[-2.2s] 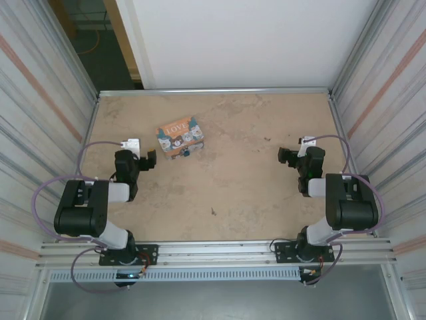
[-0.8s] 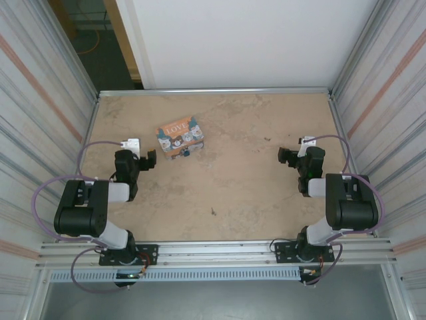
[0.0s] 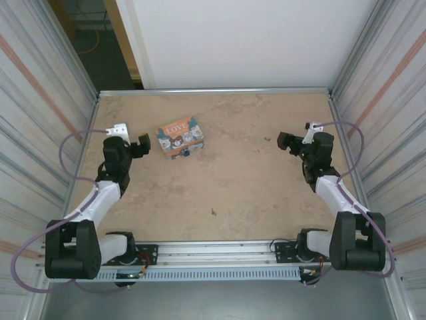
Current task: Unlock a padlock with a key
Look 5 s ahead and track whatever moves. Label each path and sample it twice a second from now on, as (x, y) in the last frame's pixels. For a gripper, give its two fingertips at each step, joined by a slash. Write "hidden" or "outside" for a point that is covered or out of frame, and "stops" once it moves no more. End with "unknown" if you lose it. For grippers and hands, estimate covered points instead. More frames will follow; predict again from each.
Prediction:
orange LOVE box with cartoon bears: (180, 137) (180, 137) (180, 137) (181, 137) (192, 142) (209, 150) (220, 154) (226, 155) stops
small blue padlock: (186, 153) (186, 153) (186, 153) (187, 152) (196, 158) (209, 167) (218, 171) (222, 171) (223, 171) hidden hidden
robot's left gripper: (118, 138)/(142, 134) (141, 146)/(158, 137) (154, 146)/(167, 135) (163, 143)/(175, 133) (171, 144)/(184, 134) (190, 150)/(205, 142) (204, 149)/(219, 142) (208, 146)/(224, 140) (191, 147)/(208, 142) (161, 172)/(180, 168) (150, 182)/(170, 176)
robot's right gripper: (285, 132)/(306, 136) (223, 131)/(243, 132) (196, 130)/(215, 131) (185, 128)/(202, 129) (196, 136)/(211, 137) (216, 151)/(231, 152) (227, 158)/(243, 160) (232, 156)/(251, 160) (232, 168)/(252, 167) (212, 196)/(228, 190) (209, 206)/(219, 202)

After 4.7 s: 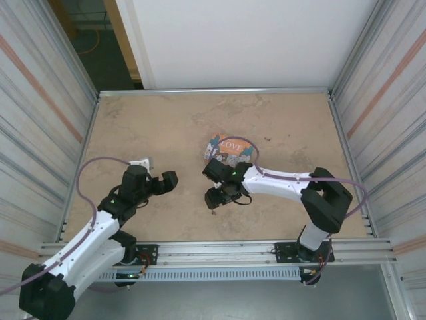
small metal key: (213, 211) hidden hidden hidden hidden (202, 158) (202, 157) (202, 157) (201, 156) (199, 154) (197, 152)
robot's left gripper: (153, 179)/(173, 174) (151, 183)/(171, 177) (151, 183)/(172, 177) (151, 183)/(171, 177) (156, 180)/(172, 170) (174, 161)/(183, 153) (194, 152)/(200, 148) (200, 149)/(203, 148) (199, 152)/(203, 149) (203, 154)/(206, 152) (200, 149)/(200, 149)
robot's right gripper: (211, 201)/(224, 196) (211, 209)/(219, 205) (213, 211)/(217, 209) (213, 209)/(213, 209) (211, 190)/(211, 190) (209, 160)/(209, 160) (206, 153)/(206, 153) (207, 155)/(207, 155) (207, 154)/(208, 154) (208, 154)/(209, 154) (212, 152)/(214, 152)

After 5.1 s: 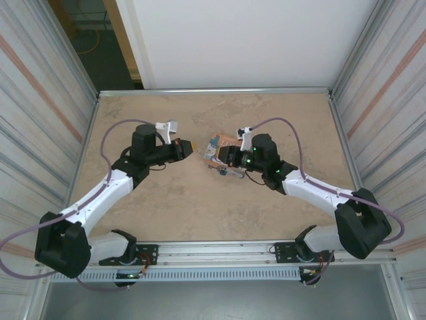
small metal key: (197, 151) (193, 147) (195, 149) (195, 150) (196, 151) (214, 153) (234, 154) (239, 157) stops
robot's left gripper: (195, 146)/(195, 145) (194, 143)/(194, 143) (195, 145)/(195, 145) (195, 145)/(195, 145) (194, 144)/(196, 145) (183, 146)/(190, 147) (191, 165)/(200, 166) (206, 167)/(214, 167) (214, 161)/(222, 159) (214, 166)/(222, 165) (218, 168)/(226, 168)
robot's right gripper: (217, 148)/(220, 149) (208, 149)/(212, 148) (197, 150)/(200, 148) (195, 149)/(196, 148) (196, 149)/(196, 149) (218, 151)/(218, 151) (240, 151)/(240, 151) (241, 156)/(241, 156) stops

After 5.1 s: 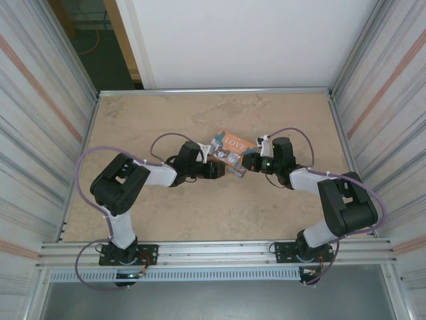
small metal key: (240, 159) (235, 156) (233, 156) (233, 156) (231, 157) (235, 158) (238, 165) (239, 173) (240, 177) (238, 175) (236, 172)
robot's left gripper: (218, 169)/(226, 169) (219, 165)/(228, 166) (222, 164)/(229, 165) (225, 165)/(231, 165) (226, 165)/(230, 165) (224, 166)/(228, 167) (223, 168)/(227, 167) (225, 168)/(229, 166) stops
robot's right gripper: (240, 158)/(240, 158) (236, 154)/(236, 154) (234, 155)/(234, 155) (234, 154)/(234, 154) (233, 154)/(233, 154) (236, 155)/(236, 155) (247, 165)/(247, 165) (241, 180)/(241, 180) (239, 179)/(239, 179) (237, 178)/(237, 178) (237, 173)/(237, 173)

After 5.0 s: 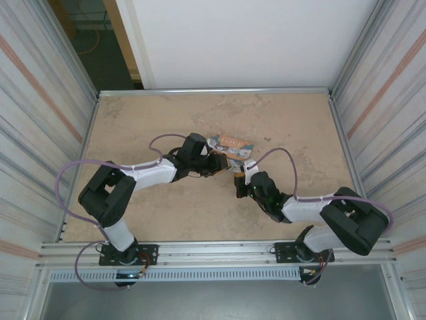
orange LOVE box with cartoon bears: (229, 153) (229, 153) (228, 153) (228, 153) (228, 152) (225, 150) (224, 148) stops
small metal key: (236, 172) (235, 171) (234, 171) (233, 170) (232, 170) (229, 167) (228, 165) stops
robot's right gripper: (237, 173)/(237, 173) (235, 173)/(236, 172) (234, 172)/(234, 172) (234, 171)/(234, 171) (233, 171)/(233, 170) (231, 167)/(231, 167) (230, 165)/(230, 165) (228, 164)/(228, 164) stops

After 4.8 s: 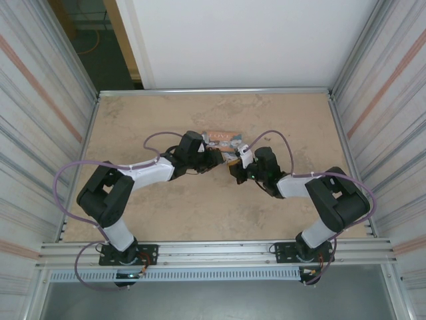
small blue padlock: (222, 161) (221, 162) (220, 163) (224, 169) (226, 171) (226, 172) (224, 174) stops
small metal key: (226, 162) (226, 163) (226, 165) (228, 172) (230, 175) (230, 175) (228, 177) (226, 179) stops
robot's left gripper: (222, 162)/(225, 160) (222, 162)/(225, 160) (221, 164)/(224, 162) (224, 171)/(227, 169) (227, 176)/(233, 173) (215, 175)/(221, 171) (201, 175)/(207, 170) (204, 179)/(208, 172) (211, 177)/(214, 171) (216, 178)/(219, 171) (220, 177)/(222, 172)
robot's right gripper: (228, 162)/(228, 162) (225, 162)/(226, 162) (225, 165)/(226, 164) (228, 172)/(228, 172) (230, 174)/(231, 174) (231, 175)/(231, 175) (228, 178)/(228, 178) stops

